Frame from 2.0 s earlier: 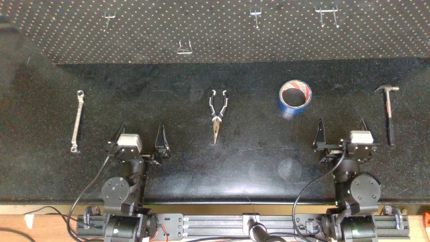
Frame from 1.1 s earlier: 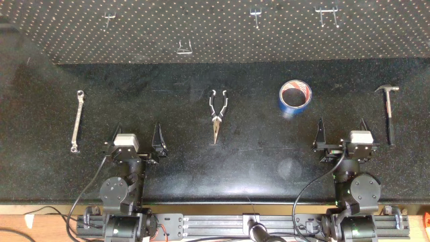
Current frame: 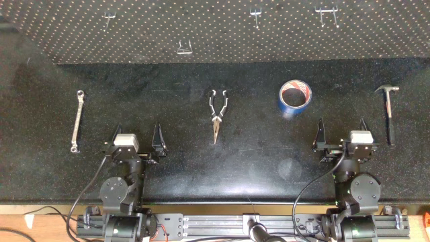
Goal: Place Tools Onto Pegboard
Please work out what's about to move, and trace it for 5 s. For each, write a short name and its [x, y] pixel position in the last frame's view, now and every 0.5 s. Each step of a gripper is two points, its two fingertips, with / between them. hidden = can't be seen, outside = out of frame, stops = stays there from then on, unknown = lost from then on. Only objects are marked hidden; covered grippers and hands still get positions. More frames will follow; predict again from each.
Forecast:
silver ring wrench: [77, 122] [77, 122] [77, 122] [77, 122] [77, 122] [78, 122] [83, 114] [97, 78] [113, 69] [113, 62] [117, 49]
left gripper: [120, 123]/[159, 122] [120, 123]/[159, 122] [120, 123]/[159, 122] [85, 131]/[120, 129] [59, 135]/[90, 133] [66, 123]/[92, 123] [79, 115]/[86, 115] [97, 91]/[104, 91] [112, 82]/[119, 81] [111, 80]/[121, 79] [107, 88]/[131, 86]

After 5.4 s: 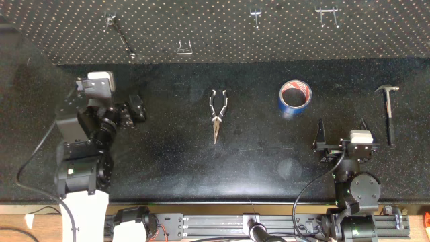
black and white needle-nose pliers: [218, 115] [218, 115] [218, 115] [218, 115] [218, 115] [211, 111] hidden [173, 29] [176, 32] hidden [185, 47]
left gripper: [103, 95]/[139, 91] [165, 103]/[199, 102] [203, 107]/[236, 107] [204, 107]/[236, 107] [206, 107]/[232, 107] [202, 102]/[220, 102] [176, 62]/[195, 61] [165, 28]/[183, 26] [165, 22]/[183, 20] [161, 23]/[189, 20] [122, 66]/[159, 63]

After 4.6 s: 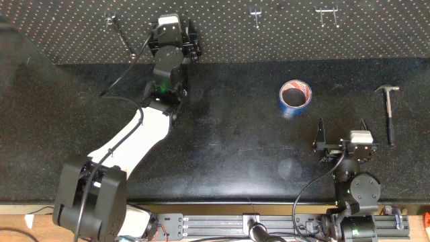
blue tape roll: [295, 97] [295, 97] [295, 97] [295, 97] [295, 97] [295, 97] hidden hidden hidden [262, 27] [255, 24]
left gripper: [159, 22]/[191, 20] [113, 77]/[150, 74] [121, 129]/[156, 120] [121, 128]/[156, 120] [119, 125]/[158, 121] stops
right gripper: [321, 118]/[363, 118] [321, 118]/[363, 118] [321, 118]/[363, 118] [321, 118]/[363, 118] [321, 118]/[363, 118] [315, 115]/[356, 115] [282, 107]/[318, 106] [270, 106]/[297, 104] [269, 81]/[276, 79] [248, 41]/[254, 39] [259, 67]/[277, 65]

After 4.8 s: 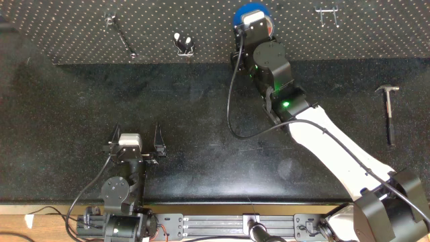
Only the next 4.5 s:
claw hammer with black handle: [389, 113] [389, 113] [389, 113] [387, 113] [380, 98] [352, 39] [329, 38] [324, 32] stops
right gripper: [238, 36]/[245, 34] [292, 113]/[327, 112] [375, 123]/[405, 122] [379, 124]/[397, 123] [376, 113]/[383, 113] [343, 64]/[350, 65] [322, 63]/[332, 64] [318, 71]/[343, 71] [316, 103]/[355, 101] [310, 122]/[351, 116]

